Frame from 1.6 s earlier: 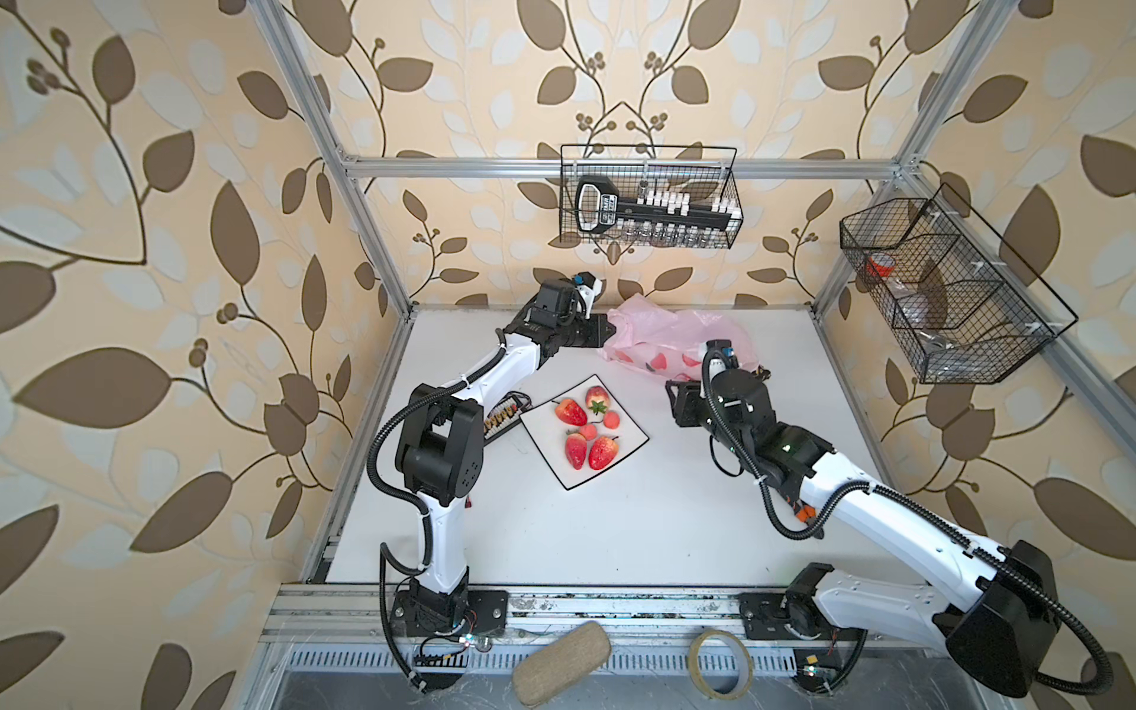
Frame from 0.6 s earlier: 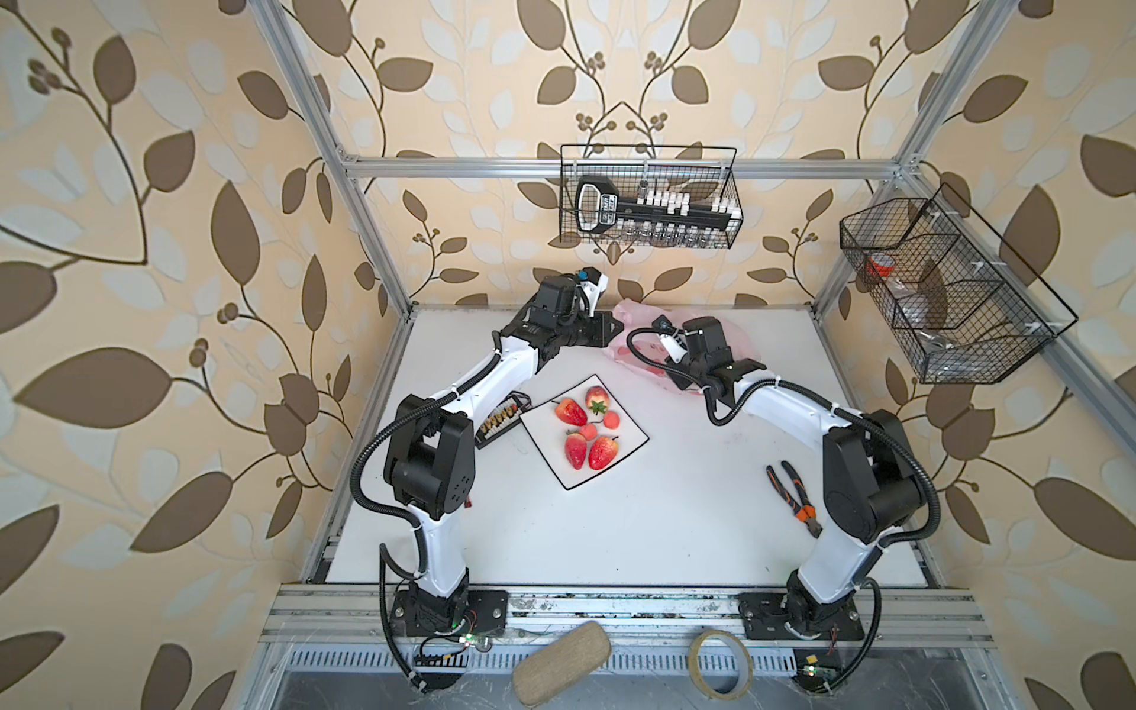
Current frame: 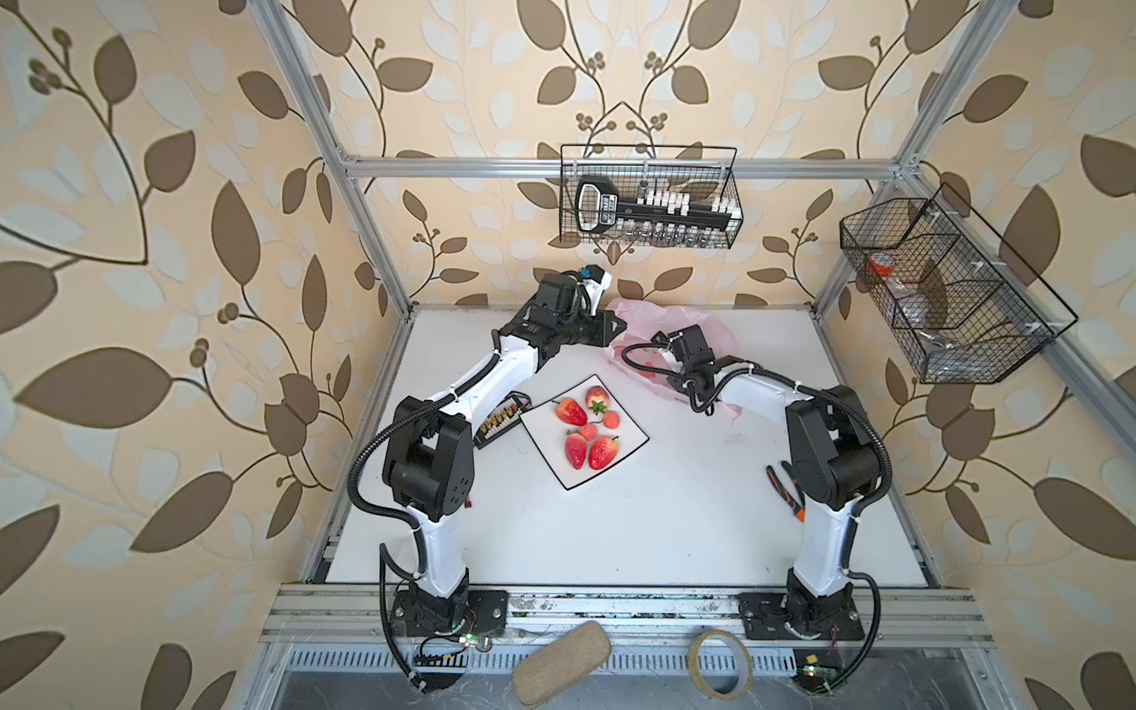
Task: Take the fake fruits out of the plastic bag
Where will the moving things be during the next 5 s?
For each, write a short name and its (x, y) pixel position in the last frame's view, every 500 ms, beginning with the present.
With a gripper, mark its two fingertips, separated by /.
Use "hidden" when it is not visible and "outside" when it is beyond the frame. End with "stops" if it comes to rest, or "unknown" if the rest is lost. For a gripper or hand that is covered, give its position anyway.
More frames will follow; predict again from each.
pink plastic bag: (680, 350) (690, 348) (700, 346) (708, 348) (710, 354) (711, 355) (707, 353) (700, 354) (700, 355) (706, 349) (714, 349)
robot's left gripper: (626, 326)/(627, 326) (657, 340)/(658, 340) (672, 350)/(673, 350) (690, 368)/(691, 368) (692, 379)/(693, 379) (703, 391)/(704, 392) (686, 371)/(687, 372) (672, 349)/(673, 349) (671, 351)/(672, 352) (683, 360)/(684, 360) (701, 377)/(702, 378)
robot's right gripper: (684, 376)/(695, 366) (693, 364)/(712, 360) (695, 338)/(715, 352) (690, 330)/(700, 350) (690, 338)/(699, 361) (693, 335)/(699, 358) (696, 342)/(702, 356) (703, 347)/(710, 359) (707, 344)/(716, 359) (703, 323)/(709, 341) (698, 323)/(705, 344)

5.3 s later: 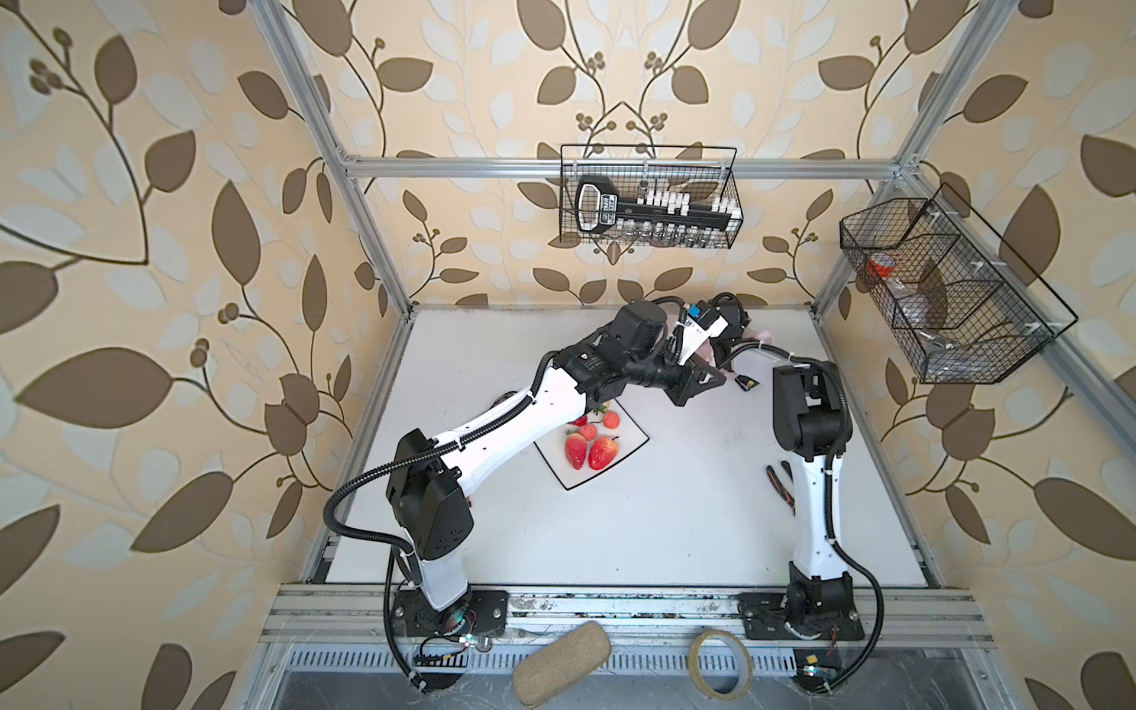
pink plastic bag: (719, 351) (721, 353) (723, 359) (721, 371) (705, 378) (690, 382) (687, 385) (694, 382) (714, 376) (714, 386) (701, 392)
robot's left gripper: (725, 380)/(726, 381) (727, 384)/(727, 385) (688, 374)/(689, 375) (680, 387)/(689, 396) (641, 321)/(680, 328) (617, 362)/(645, 334) (635, 347)/(643, 335) (650, 335)/(650, 334) (735, 307)/(736, 307) (681, 332)/(682, 332) (682, 341)/(683, 341)
robot's right gripper: (688, 317)/(694, 339) (693, 323)/(697, 336) (732, 342)/(735, 353) (735, 353)/(740, 368) (727, 351)/(732, 367) (710, 355)/(715, 370) (704, 363)/(710, 379) (705, 357)/(711, 376) (734, 341)/(739, 365) (737, 361)/(747, 385) (713, 381)/(733, 399)

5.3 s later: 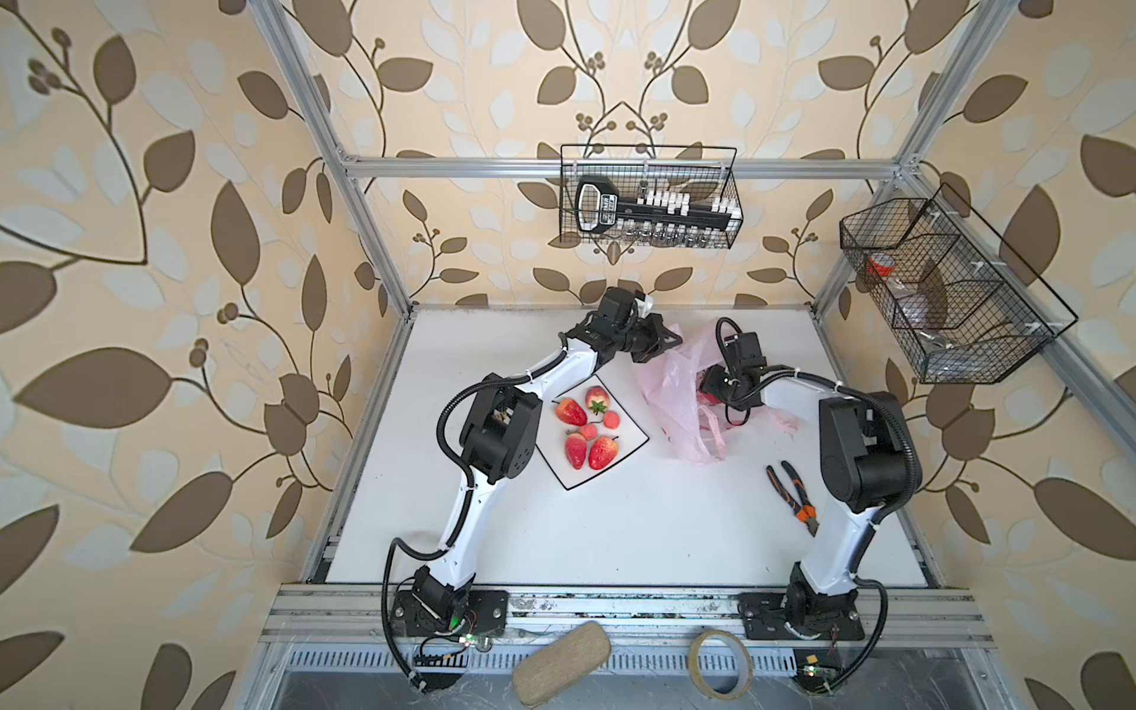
red fake strawberry: (708, 392) (711, 383) (723, 386) (733, 400) (754, 408) (760, 397) (739, 380) (647, 384) hidden hidden hidden
robot's left gripper: (682, 341)/(682, 340) (680, 346)/(681, 346) (675, 345)/(675, 344) (664, 357)/(665, 356) (669, 364)/(681, 354) (660, 338)/(691, 319) (617, 301)/(660, 295) (483, 352)/(524, 328) (433, 408)/(470, 374) (419, 424)/(459, 389) (418, 423)/(458, 388)
robot's right gripper: (702, 384)/(724, 396) (701, 375)/(722, 381) (711, 377)/(728, 384) (724, 389)/(741, 398) (748, 397)/(762, 410) (759, 383)/(774, 396) (754, 375)/(771, 386) (635, 383)/(654, 381) (535, 420)/(551, 409) (536, 436)/(553, 421) (532, 430)/(556, 408)

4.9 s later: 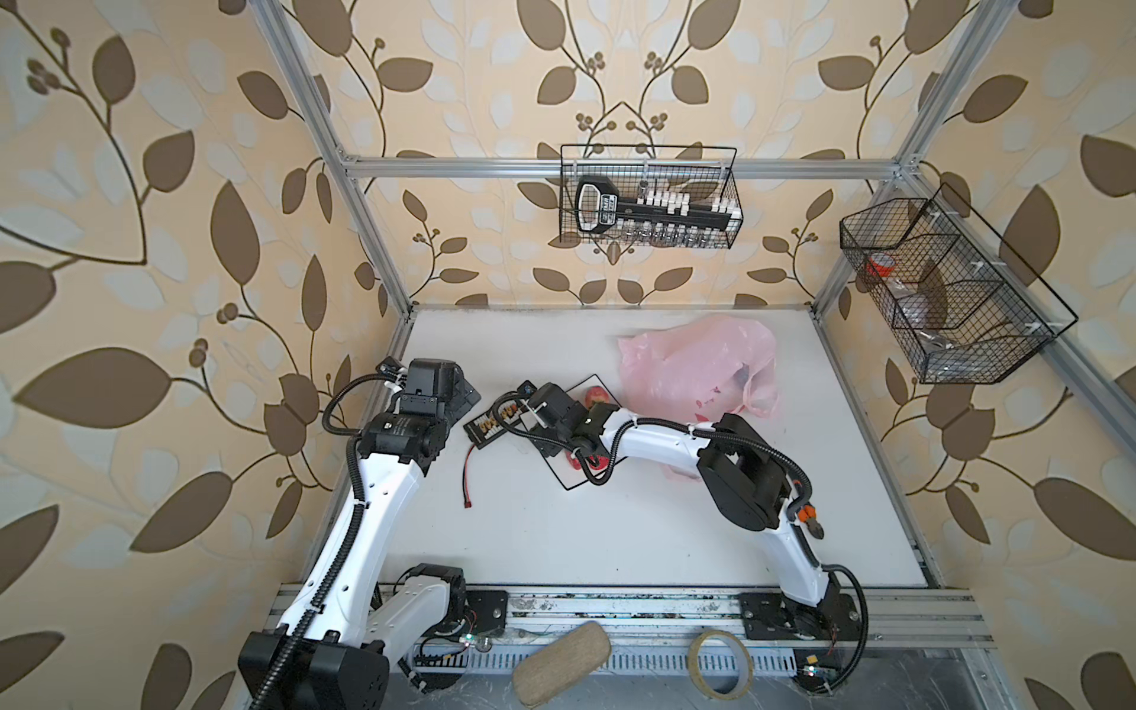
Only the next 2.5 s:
robot's left gripper: (419, 423)/(459, 388) (410, 429)/(451, 396) (425, 431)/(470, 414) (445, 420)/(489, 410) (454, 425)/(496, 420) (456, 422)/(498, 417)
robot's right gripper: (535, 435)/(557, 413) (594, 371)/(632, 352) (767, 397)/(809, 409) (744, 413)/(783, 418) (743, 403)/(785, 407) (743, 403)/(785, 407)

